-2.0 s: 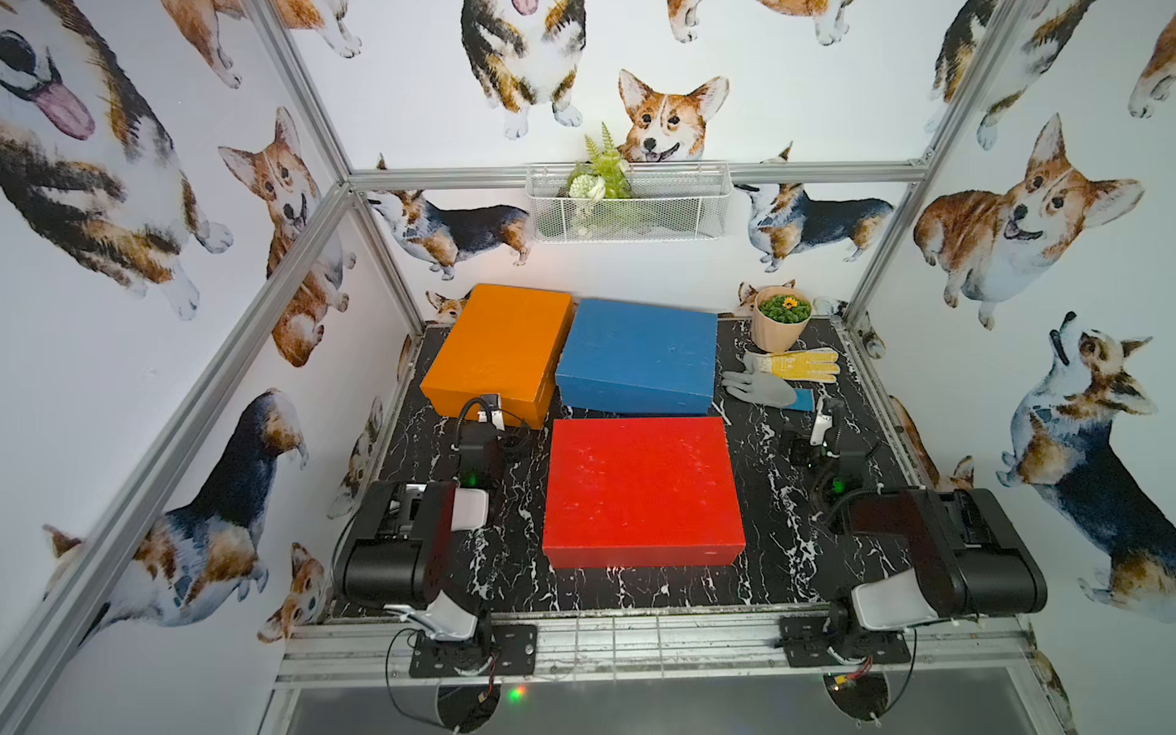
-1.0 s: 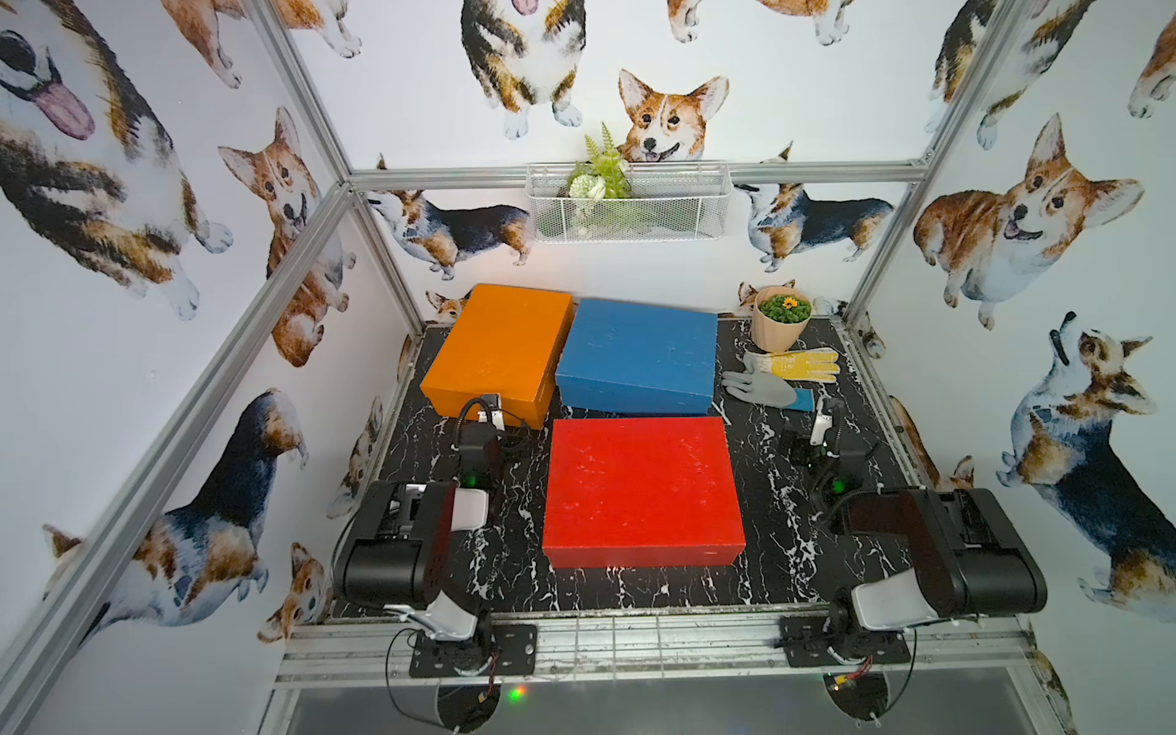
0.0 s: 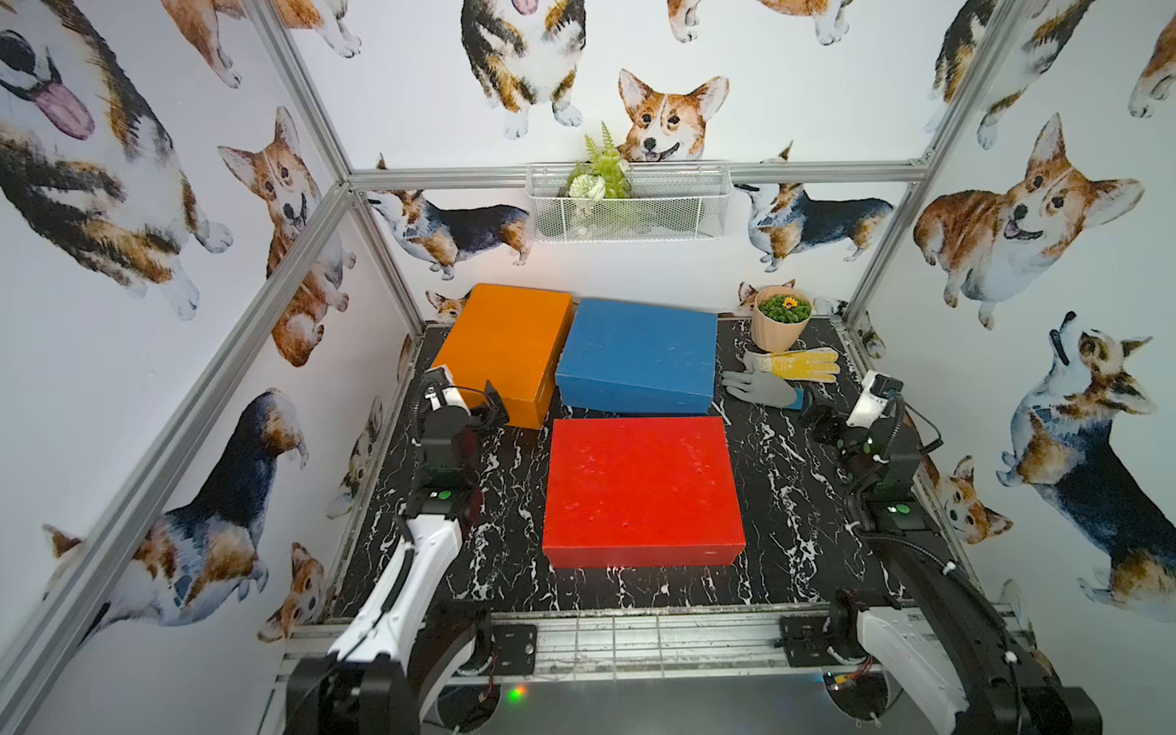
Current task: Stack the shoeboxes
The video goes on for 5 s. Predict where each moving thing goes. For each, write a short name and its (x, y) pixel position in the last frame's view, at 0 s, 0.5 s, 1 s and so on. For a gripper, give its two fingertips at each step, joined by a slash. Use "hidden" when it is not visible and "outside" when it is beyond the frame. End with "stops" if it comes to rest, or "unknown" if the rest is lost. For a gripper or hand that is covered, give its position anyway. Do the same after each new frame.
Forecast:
blue shoebox: (638, 356) (638, 356) (638, 356) (638, 356) (642, 359) (651, 365) (654, 371) (654, 372) (663, 379) stops
robot's left gripper: (438, 399)/(487, 383) (473, 390)/(509, 371) (559, 328)/(599, 318) (562, 337)/(603, 332) (563, 356)/(601, 350) (578, 377)/(616, 372) (553, 378)/(592, 368) (579, 387)/(617, 380) (584, 388)/(624, 383) (522, 399)/(569, 384) (513, 504)/(554, 489)
robot's right gripper: (806, 388)/(852, 399) (789, 371)/(822, 395) (741, 350)/(774, 369) (722, 350)/(751, 365) (710, 364)/(735, 377) (705, 372)/(728, 384) (706, 368)/(729, 380) (704, 374)/(726, 385) (710, 369)/(742, 385) (742, 387)/(780, 408) (723, 468)/(755, 487)

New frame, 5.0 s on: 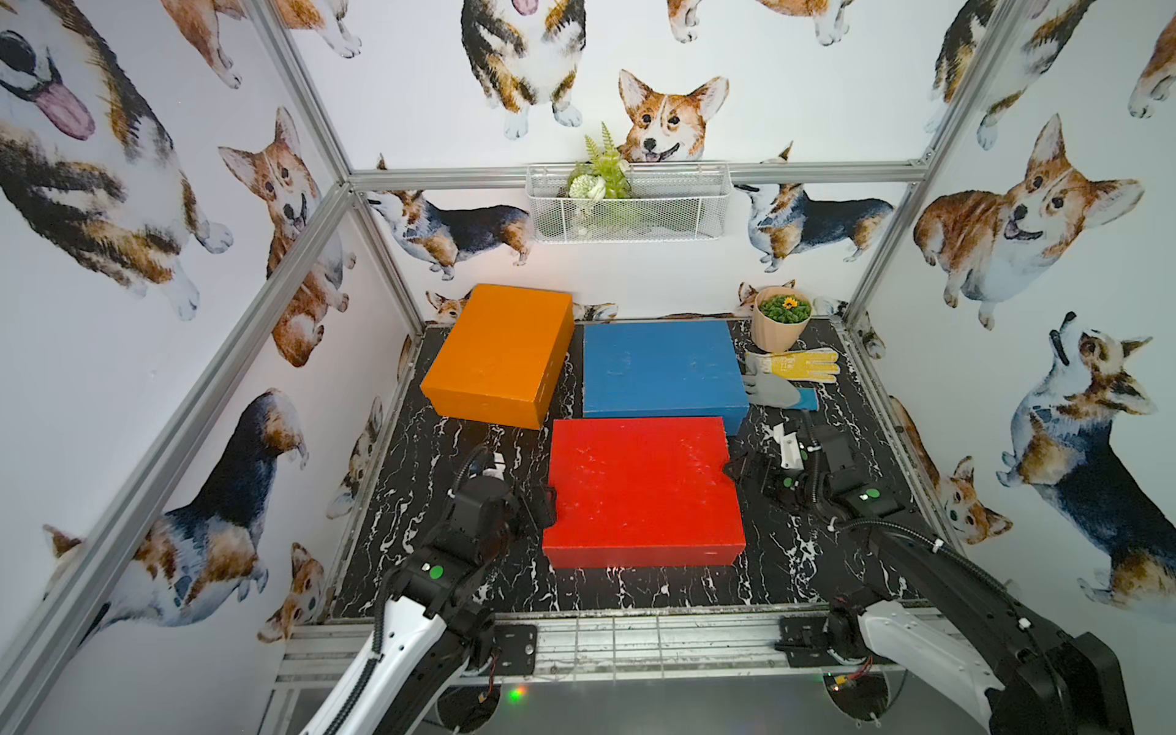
red shoebox: (643, 491) (643, 491) (642, 491) (647, 495) (649, 480) (660, 434) (658, 390) (660, 364) stops
robot's left gripper: (513, 504)/(554, 489) (543, 498)/(579, 485) (555, 497)/(588, 484) (560, 499)/(596, 489) (559, 484)/(597, 476) (566, 433)/(612, 428) (573, 380)/(620, 371) (578, 357)/(618, 346) (576, 363)/(612, 348) (570, 347)/(607, 332) (552, 358)/(590, 344)
robot's right gripper: (723, 468)/(755, 487) (706, 470)/(733, 487) (693, 469)/(719, 483) (696, 468)/(722, 479) (702, 458)/(729, 468) (712, 416)/(741, 428) (705, 368)/(734, 383) (696, 341)/(725, 355) (702, 336)/(729, 352) (705, 327)/(737, 348) (724, 329)/(760, 349)

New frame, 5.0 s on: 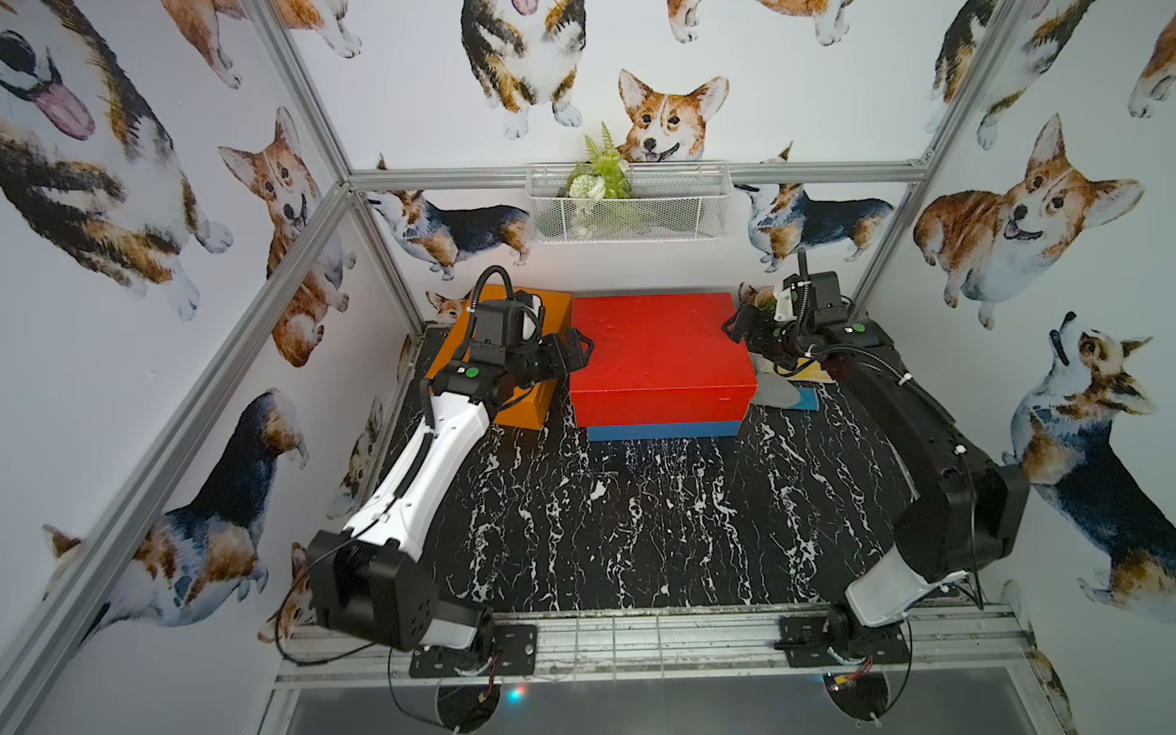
robot's left gripper: (552, 358)/(590, 344) (539, 414)/(577, 405) (552, 407)/(590, 397) (555, 392)/(593, 381) (544, 354)/(582, 341) (569, 342)/(604, 327) (587, 345)/(622, 332) (584, 345)/(620, 332) (564, 338)/(601, 322) (476, 363)/(507, 338) (460, 408)/(473, 374)
robot's right gripper: (724, 329)/(760, 349) (750, 395)/(786, 414) (742, 395)/(777, 415) (736, 385)/(771, 404) (746, 354)/(779, 374) (734, 344)/(763, 364) (731, 346)/(759, 366) (726, 349)/(752, 368) (732, 343)/(759, 363) (755, 332)/(787, 352) (760, 339)/(793, 360)

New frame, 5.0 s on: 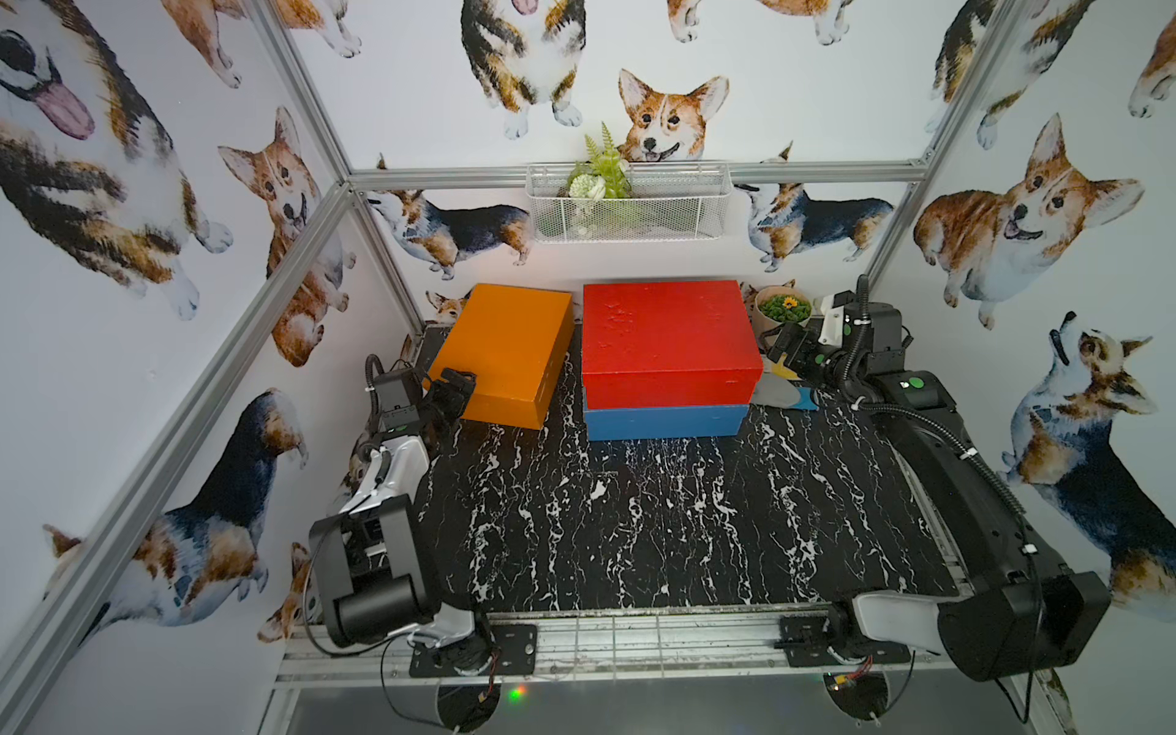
orange shoebox: (500, 355) (500, 355) (502, 353) (503, 355) (497, 382) (493, 415) (494, 424) (494, 428) (494, 428) (494, 428) (493, 445)
robot's left gripper: (459, 410)/(473, 375) (469, 404)/(477, 372) (475, 402)/(480, 376) (478, 397)/(479, 384) (478, 426)/(479, 412) (482, 478)/(484, 461) (463, 500)/(475, 458) (447, 386)/(476, 347) (482, 291)/(518, 271) (487, 324)/(524, 313) (462, 358)/(498, 344)
robot's right gripper: (761, 338)/(793, 359) (760, 342)/(792, 362) (759, 343)/(791, 364) (759, 344)/(791, 365) (760, 343)/(793, 363) (739, 354)/(772, 370) (702, 379)/(740, 384) (635, 453)/(674, 442) (572, 504)/(607, 488) (539, 522)/(572, 505) (546, 511)/(577, 497)

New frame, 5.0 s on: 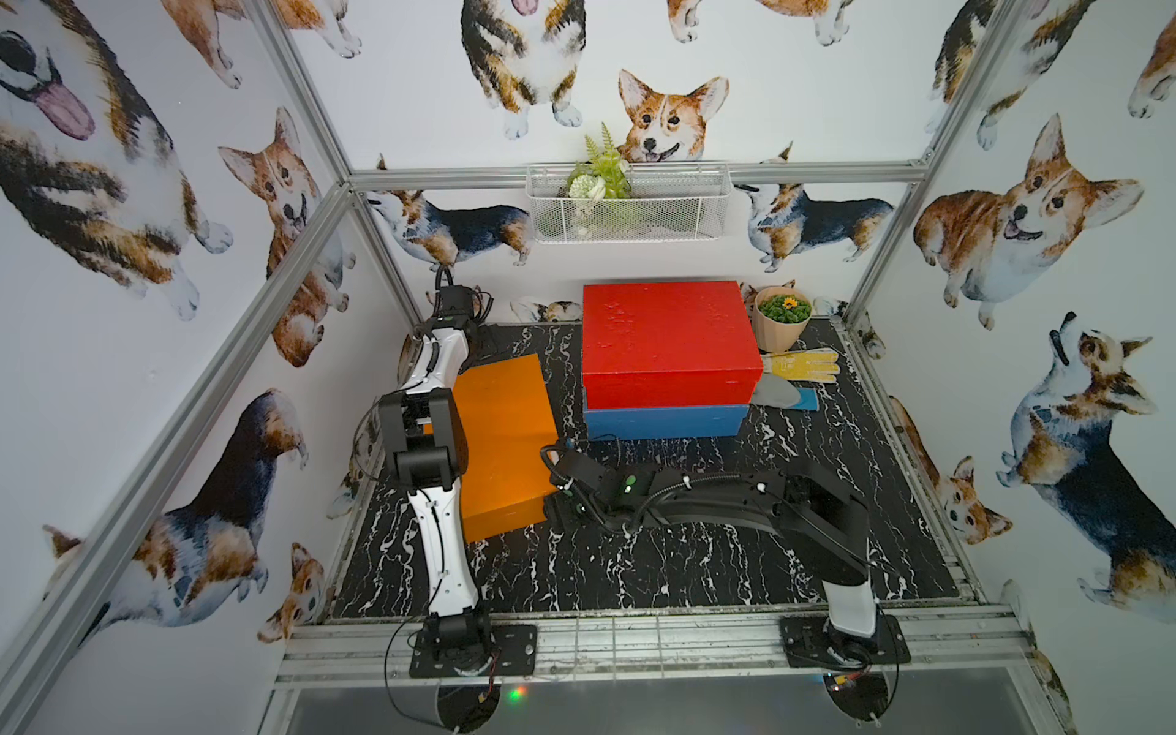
orange shoebox: (493, 447) (502, 474) (535, 480) (574, 488) (610, 495) (635, 498) (638, 498) (639, 496) (641, 495) (643, 483) (645, 450)
robot's left gripper: (460, 361)/(496, 346) (443, 387)/(478, 365) (448, 417)/(482, 391) (476, 445)/(511, 419) (527, 477)/(563, 452) (547, 482)/(583, 459) (527, 490)/(558, 463) (543, 493)/(571, 469) (556, 490)/(582, 470) (558, 468)/(588, 451) (554, 438)/(589, 422)
robot's right gripper: (547, 511)/(579, 497) (587, 513)/(619, 503) (610, 506)/(642, 499) (654, 502)/(687, 499) (709, 481)/(741, 490) (729, 475)/(756, 488) (701, 485)/(732, 497) (690, 482)/(720, 494) (688, 484)/(716, 494) (696, 472)/(725, 482) (704, 457)/(737, 465)

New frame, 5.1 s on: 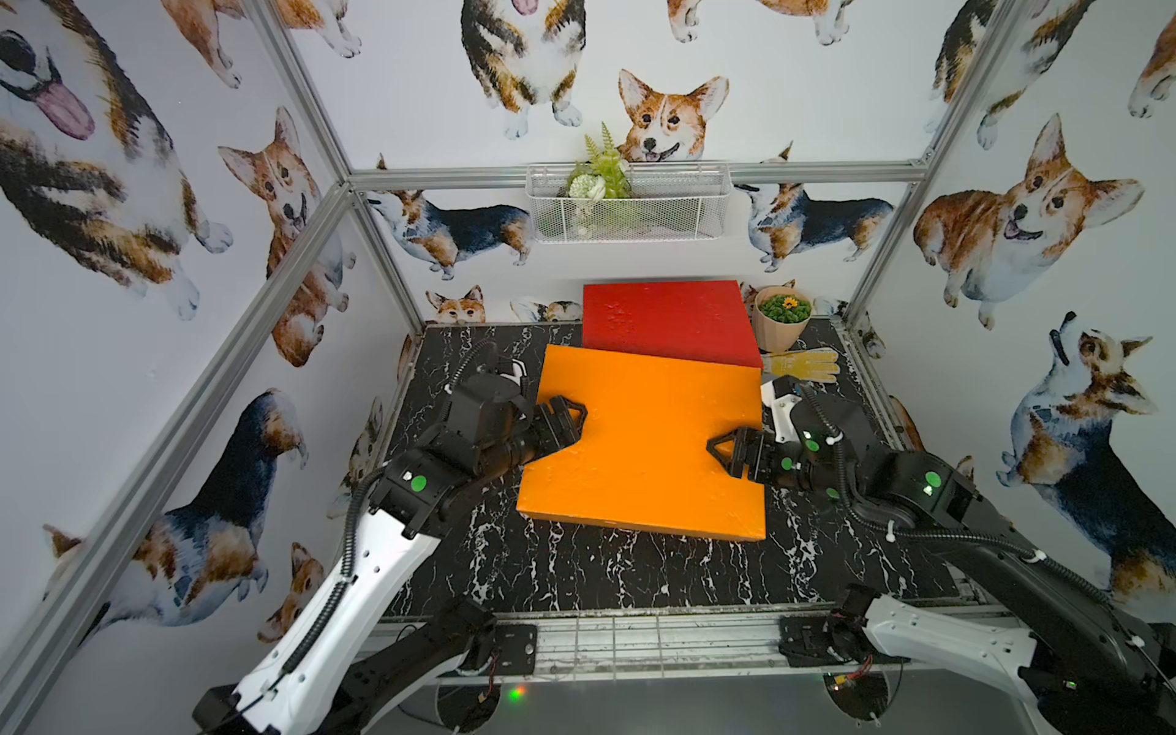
orange shoebox: (645, 443) (654, 384) (666, 329) (664, 309) (661, 310) (661, 307) (659, 308) (661, 308) (673, 304) stops
robot's left gripper: (552, 425)/(588, 409) (557, 363)/(598, 345) (578, 312)/(615, 292) (580, 294)/(612, 274) (577, 297)/(610, 274) (569, 298)/(599, 271) (552, 300)/(581, 271) (554, 313)/(581, 282) (582, 310)/(609, 280) (582, 304)/(609, 274) (571, 301)/(598, 271)
robot's right gripper: (706, 447)/(739, 454) (704, 374)/(743, 385) (713, 309)/(748, 326) (705, 285)/(738, 302) (706, 285)/(738, 304) (709, 273)/(740, 296) (729, 263)/(761, 289) (744, 285)/(771, 309) (737, 283)/(760, 307) (731, 275)/(753, 298) (736, 262)/(763, 289)

